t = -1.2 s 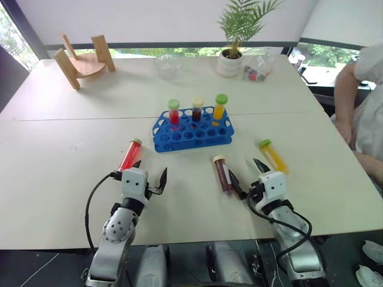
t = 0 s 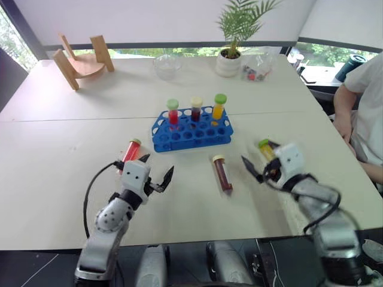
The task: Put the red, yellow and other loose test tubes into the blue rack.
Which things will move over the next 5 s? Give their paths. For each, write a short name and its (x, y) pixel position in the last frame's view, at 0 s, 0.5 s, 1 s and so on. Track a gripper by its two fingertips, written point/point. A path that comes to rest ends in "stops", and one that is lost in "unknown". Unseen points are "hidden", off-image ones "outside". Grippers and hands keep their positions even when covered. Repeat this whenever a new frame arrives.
yellow test tube with green cap: (274, 157) (276, 158) (277, 155) (246, 119) (230, 112) (221, 113) (217, 117) (216, 123) stops
brown test tube with cream cap: (223, 175) (225, 177) (221, 176) (220, 176) (219, 175) (218, 175) (217, 175) (217, 175) (216, 174) (217, 173) (210, 160)
left gripper: (150, 154)/(174, 166) (158, 145)/(174, 170) (161, 146)/(174, 173) (156, 142)/(169, 170) (154, 140)/(168, 167) (153, 140)/(167, 165) (152, 139)/(167, 164) (155, 140)/(169, 165) stops
right gripper: (241, 155)/(267, 141) (258, 149)/(265, 142) (264, 152)/(267, 147) (236, 115)/(244, 109) (222, 107)/(233, 101) (213, 108)/(227, 103) (208, 111)/(224, 105) (213, 129)/(230, 117) (220, 151)/(235, 139) (210, 162)/(219, 154) (197, 157)/(202, 150)

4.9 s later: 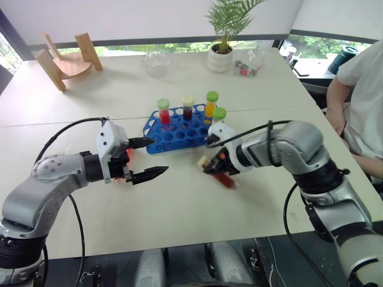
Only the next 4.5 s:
yellow test tube with green cap: (217, 124) (217, 124) (216, 123) (219, 123) (226, 124) (224, 123) (224, 123) (224, 123) (226, 124) (227, 124)
brown test tube with cream cap: (218, 173) (203, 144) (194, 124) (194, 121) (200, 127) (199, 127) (199, 127) (199, 127) (201, 127) (202, 127)
red test tube with green cap: (124, 160) (123, 160) (122, 160) (124, 159) (128, 158) (128, 151) (129, 143) (131, 135) (160, 121) (179, 121)
left gripper: (156, 141)/(169, 167) (151, 141)/(165, 167) (146, 142)/(160, 167) (143, 140)/(158, 163) (140, 133)/(157, 154) (128, 129)/(143, 141) (131, 129)/(141, 137) (135, 130)/(139, 133) (156, 115)/(169, 119) (175, 114)/(187, 119)
right gripper: (203, 171)/(207, 166) (192, 140)/(201, 134) (186, 118)/(200, 113) (186, 118)/(204, 111) (192, 140)/(213, 125) (210, 166)/(220, 140) (213, 173)/(216, 141) (217, 180)/(212, 142) (213, 173)/(215, 138) (211, 169)/(215, 135)

